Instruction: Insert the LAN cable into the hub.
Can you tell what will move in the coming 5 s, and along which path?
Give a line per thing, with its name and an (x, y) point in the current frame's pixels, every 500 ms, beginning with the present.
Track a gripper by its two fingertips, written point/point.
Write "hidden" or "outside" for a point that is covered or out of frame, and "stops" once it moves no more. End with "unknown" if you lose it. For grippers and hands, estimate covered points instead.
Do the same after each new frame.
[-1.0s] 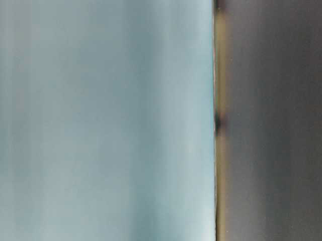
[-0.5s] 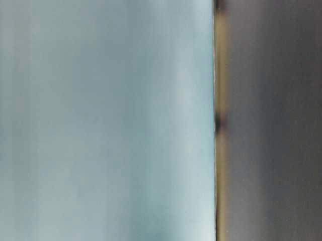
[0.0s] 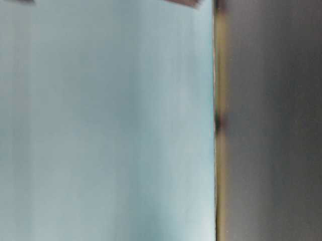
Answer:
grey USB hub: hidden hidden hidden hidden hidden hidden (285, 208) (283, 207) (280, 207) (276, 207) (259, 197)
blue LAN cable: hidden hidden hidden hidden hidden hidden hidden hidden hidden (317, 86) (287, 69)
left gripper: outside outside (260, 228)/(257, 221) (291, 225)/(289, 213) (321, 221)/(321, 206) (321, 216)/(320, 207) (305, 217)/(290, 210) (293, 218)/(271, 211) (290, 218)/(268, 210) (287, 219)/(264, 210) (271, 206)/(249, 198)
right gripper: (216, 0)/(198, 5) (227, 11)/(209, 25) (234, 19)/(217, 41) (230, 20)/(214, 41) (225, 21)/(211, 41) (248, 18)/(230, 39) (298, 29)/(280, 50) (321, 51)/(316, 66) (321, 64)/(321, 73) (321, 71)/(321, 76) (288, 94)/(277, 97)

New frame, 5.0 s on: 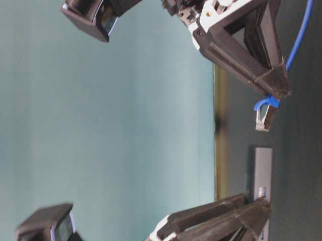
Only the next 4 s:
grey USB hub: (259, 197) (277, 191) (271, 186) (271, 185) (274, 186) (281, 187) (286, 188) (287, 190) (288, 191)
blue LAN cable: (287, 69) (303, 72) (305, 76) (304, 83) (306, 89) (311, 98) (311, 97) (307, 83) (305, 75)
left gripper: (271, 206)/(249, 198) (290, 194)/(269, 184) (283, 185)/(261, 176) (284, 184)/(262, 174) (287, 186)/(265, 176) (293, 187)/(272, 176) (298, 189)/(277, 178) (299, 191)/(279, 180) (300, 192)/(280, 182)
right gripper: (287, 94)/(276, 97) (307, 90)/(296, 93) (310, 92)/(298, 95) (310, 97)/(297, 100) (312, 100)/(299, 103) (318, 105)/(306, 108) (319, 109)/(308, 111) (313, 112)/(301, 114) (309, 113)/(297, 116)

